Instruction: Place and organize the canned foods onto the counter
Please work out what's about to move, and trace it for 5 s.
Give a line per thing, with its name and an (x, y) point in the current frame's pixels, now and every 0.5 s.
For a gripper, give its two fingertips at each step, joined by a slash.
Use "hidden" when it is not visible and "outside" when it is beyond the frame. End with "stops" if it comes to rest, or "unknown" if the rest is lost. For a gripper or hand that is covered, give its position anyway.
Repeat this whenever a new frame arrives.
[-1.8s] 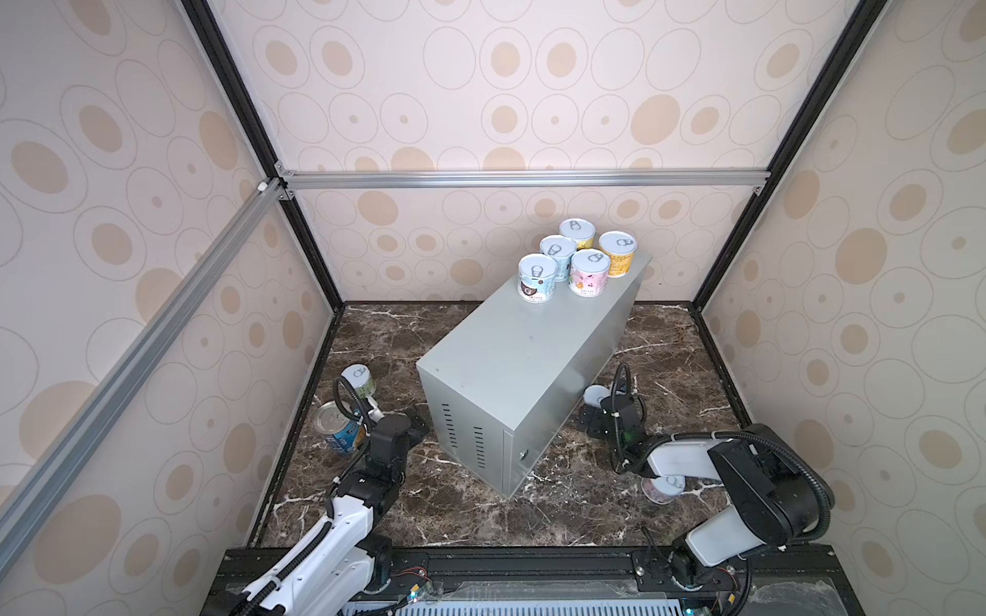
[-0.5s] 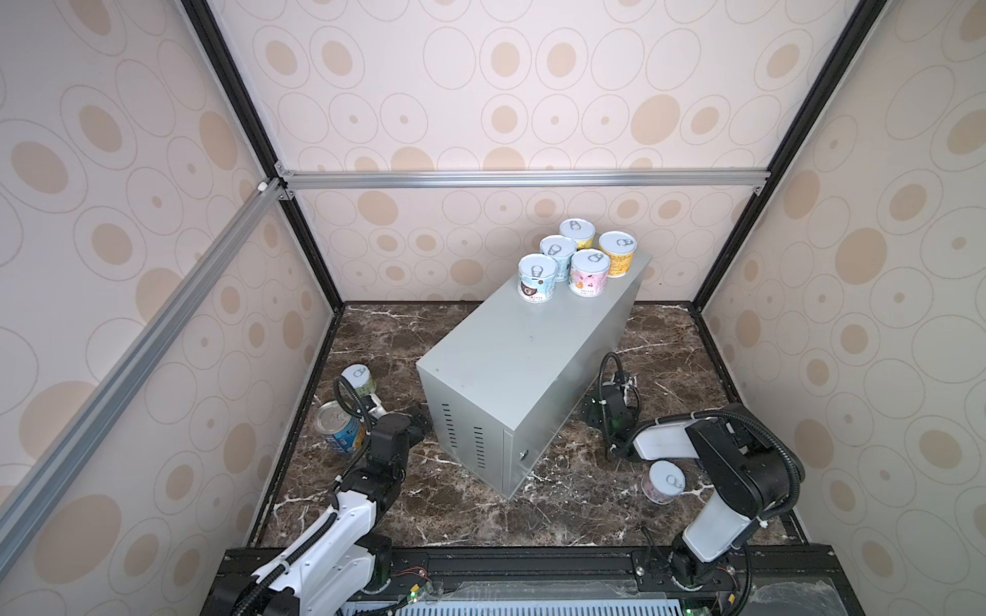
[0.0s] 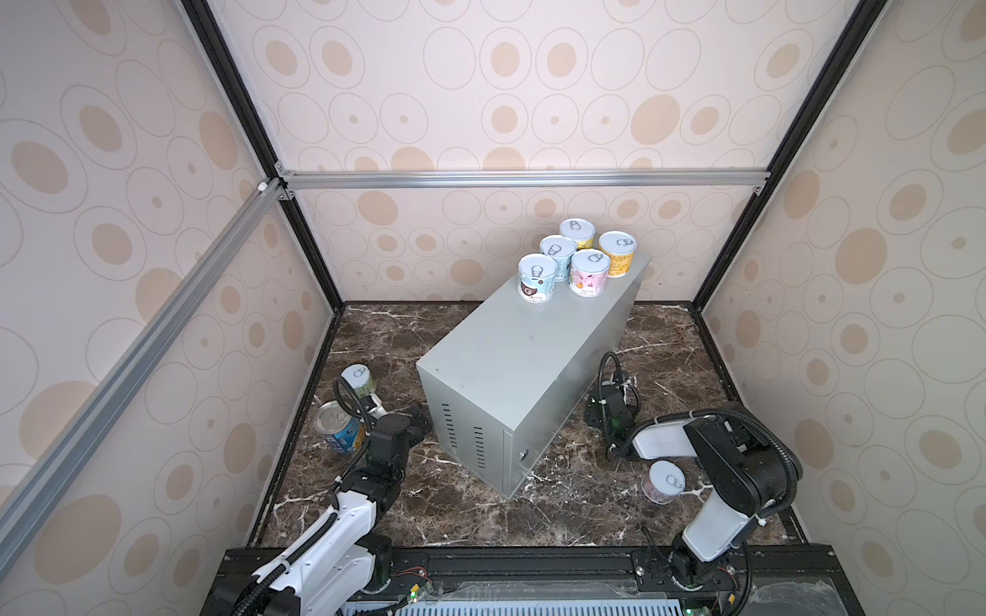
orange-label can: hidden hidden (626, 400) (642, 404) (648, 383) (649, 357) (625, 332) (599, 312) (583, 301) (570, 294) (569, 291)
robot's left gripper: (385, 426)/(417, 404) (383, 424)/(415, 403) (388, 425)/(420, 404) (386, 410)/(421, 392) (382, 398)/(420, 382) (378, 385)/(419, 371) stops
robot's right gripper: (592, 401)/(619, 407) (597, 399)/(625, 404) (607, 412)/(637, 414) (624, 418)/(656, 417) (628, 400)/(660, 397) (627, 372)/(659, 368) (604, 351)/(636, 344) (580, 330)/(611, 321) (556, 315)/(587, 306) stops

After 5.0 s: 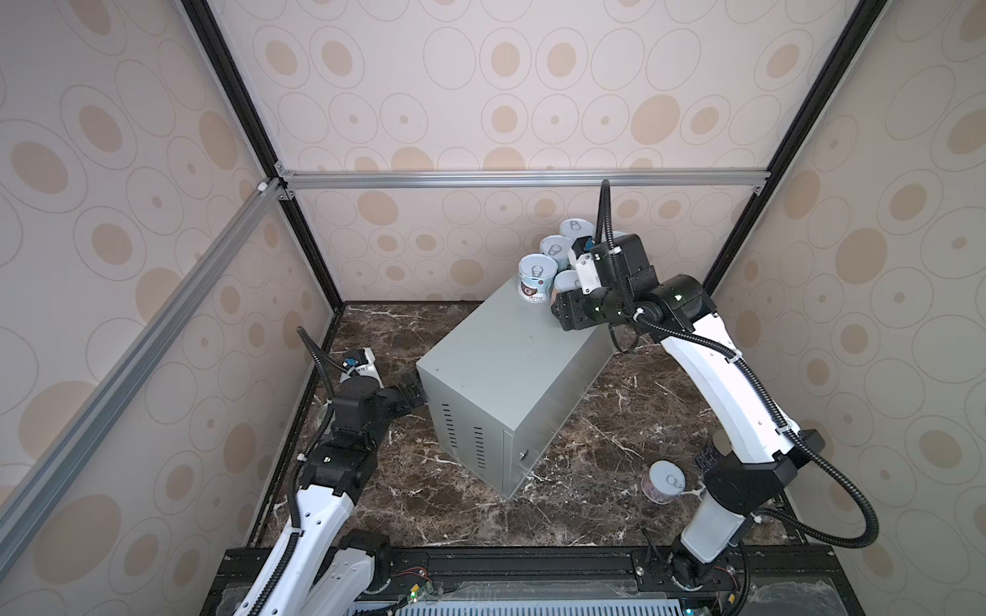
pink-label can: (664, 482) (664, 482) (664, 482) (664, 482) (664, 482) (664, 482) (664, 482) (662, 482) (656, 481) (639, 470) (623, 457)
robot's left gripper: (379, 385)/(419, 372) (379, 385)/(419, 372) (379, 385)/(419, 372) (379, 387)/(419, 373) (364, 385)/(407, 371) (365, 411)/(407, 395) (363, 436)/(401, 412) (366, 434)/(403, 409) stops
robot's right gripper: (554, 309)/(585, 300) (551, 307)/(583, 299) (549, 307)/(584, 298) (561, 303)/(605, 292) (615, 334)/(664, 325) (652, 404)/(703, 412) (664, 447)/(713, 470) (653, 466)/(697, 493) (645, 464)/(684, 493) (624, 458)/(664, 477) (596, 440)/(634, 451)

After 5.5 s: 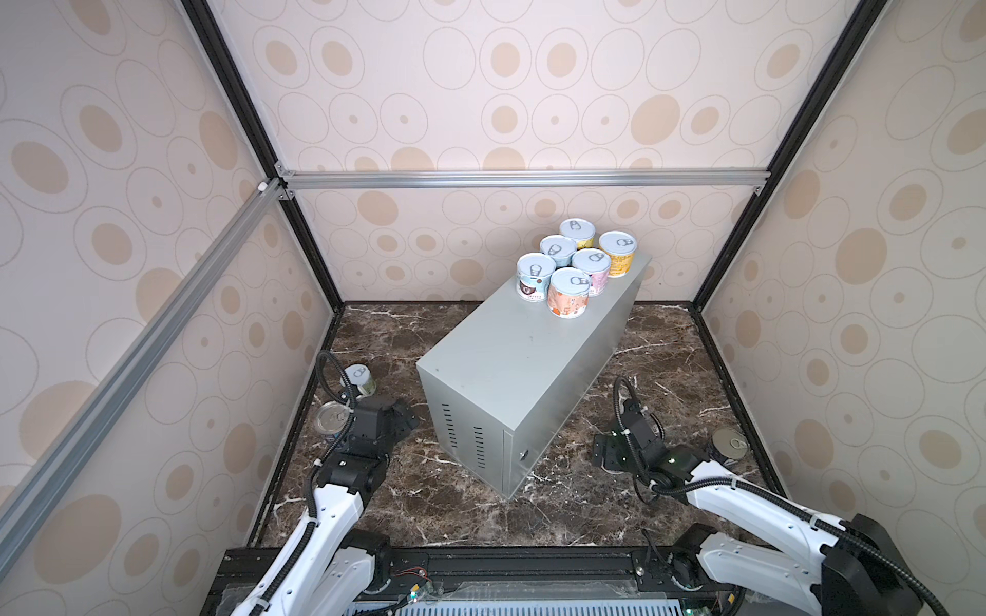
pink-label can: (618, 454) hidden hidden hidden hidden hidden (638, 407) (638, 380) (613, 356) (579, 337) (549, 322)
robot's left gripper: (370, 428)/(405, 404) (371, 426)/(406, 402) (371, 426)/(406, 402) (372, 426)/(407, 403) (370, 425)/(406, 402) (371, 425)/(408, 403) (378, 399)/(419, 385) (371, 374)/(415, 363) (365, 365)/(411, 353) (367, 356)/(412, 345) (374, 361)/(417, 350)
robot's right gripper: (594, 444)/(634, 448) (596, 452)/(636, 457) (590, 451)/(628, 456) (597, 447)/(627, 453) (599, 450)/(630, 454) (604, 434)/(636, 436) (614, 413)/(649, 409) (617, 391)/(652, 378) (589, 372)/(621, 353) (553, 352)/(583, 332) (526, 336)/(555, 316)

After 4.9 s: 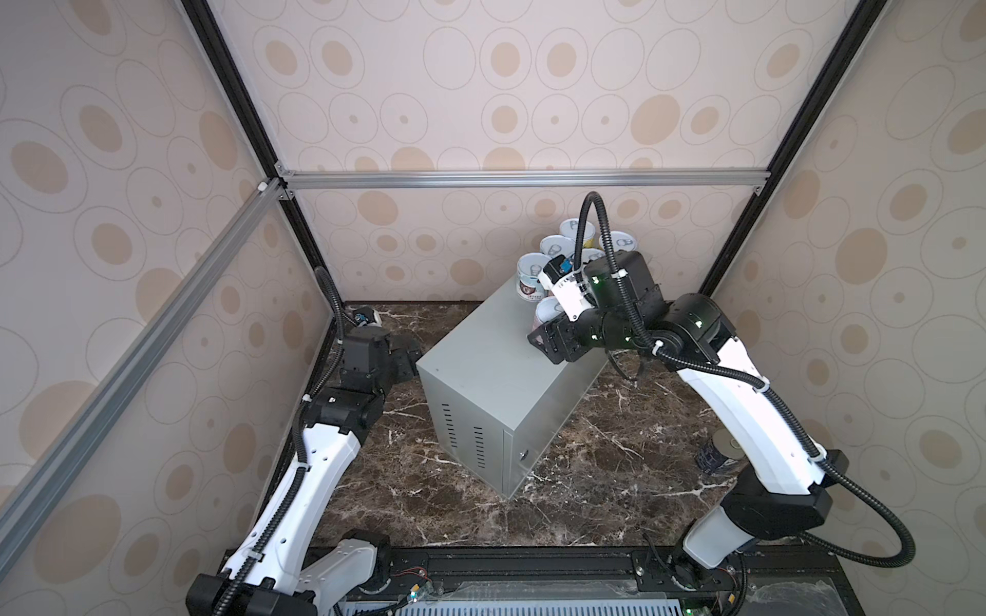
robot's right gripper: (531, 339)/(560, 319) (518, 337)/(546, 317) (520, 336)/(549, 316) (523, 337)/(552, 316) (523, 330)/(559, 305) (541, 319)/(582, 293) (539, 334)/(557, 320) (520, 337)/(536, 326) (516, 332)/(533, 320) (513, 338)/(534, 321) (566, 359)/(593, 336)

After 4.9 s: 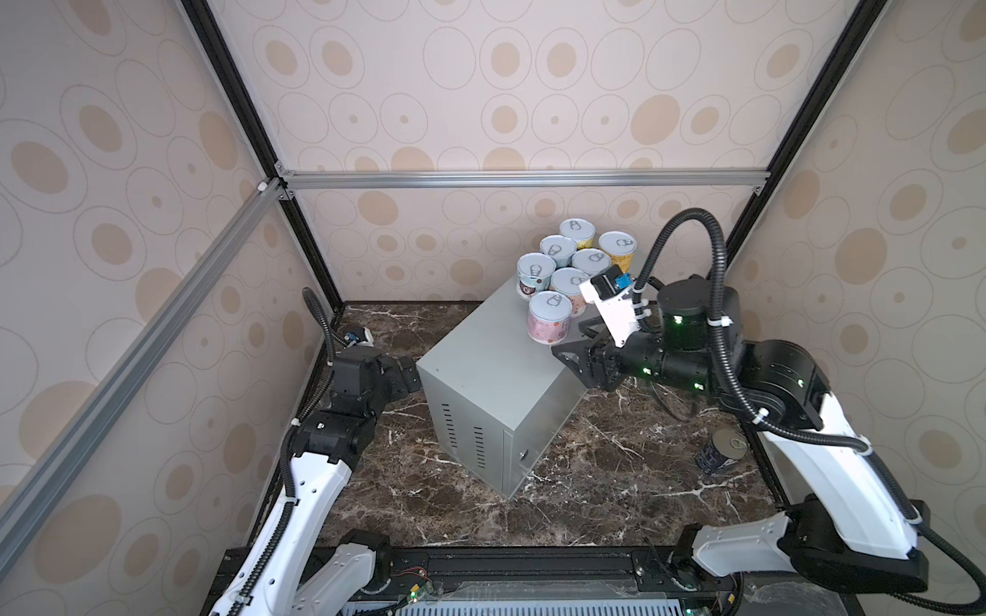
robot's left gripper: (367, 375)/(411, 361) (369, 372)/(413, 359) (375, 368)/(416, 355) (361, 376)/(398, 361) (357, 381)/(391, 365) (340, 387)/(373, 367) (342, 393)/(374, 374) (348, 395)/(376, 377) (343, 395)/(373, 378) (346, 390)/(371, 375) (351, 389)/(376, 376)
robot's right gripper: (554, 350)/(580, 328) (597, 405)/(629, 383) (585, 433)/(620, 422) (588, 439)/(622, 440) (576, 440)/(608, 441) (572, 441)/(603, 442) stops

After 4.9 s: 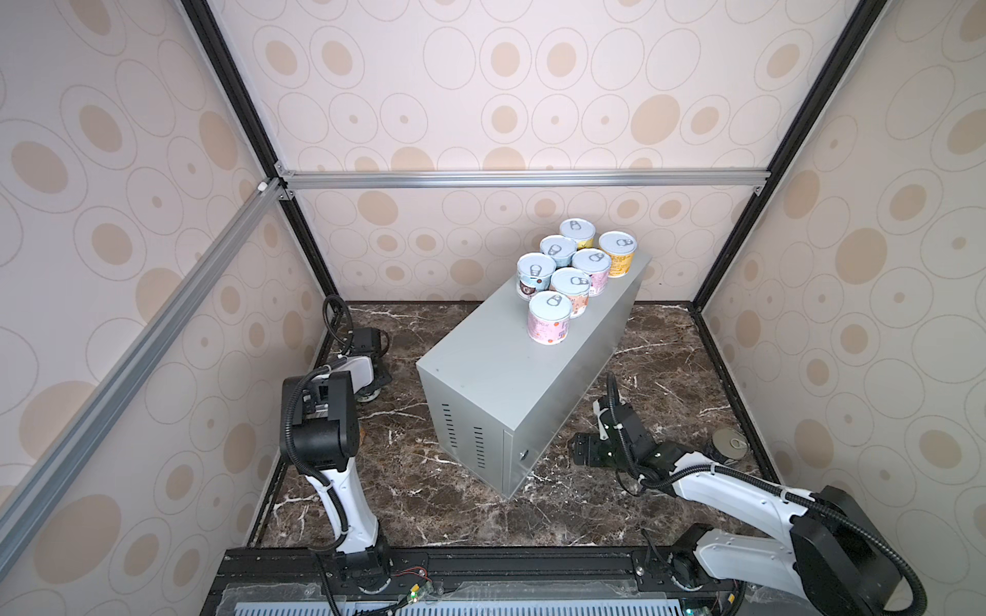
green-label can: (364, 385) (367, 362) (379, 325) (391, 295) (424, 290) (471, 300) (487, 306) (496, 310) stops
robot's left gripper: (350, 391)/(375, 377) (352, 367)/(379, 354) (363, 327)/(394, 317) (376, 296)/(411, 292) (413, 294)/(450, 296) (461, 297)/(497, 308) (482, 302)/(516, 316) (482, 294)/(520, 309) (476, 283)/(521, 299) (445, 299)/(485, 316) (458, 317)/(493, 335)
robot's right gripper: (569, 444)/(600, 445) (571, 442)/(603, 442) (574, 442)/(606, 442) (578, 439)/(611, 438) (582, 435)/(616, 434) stops

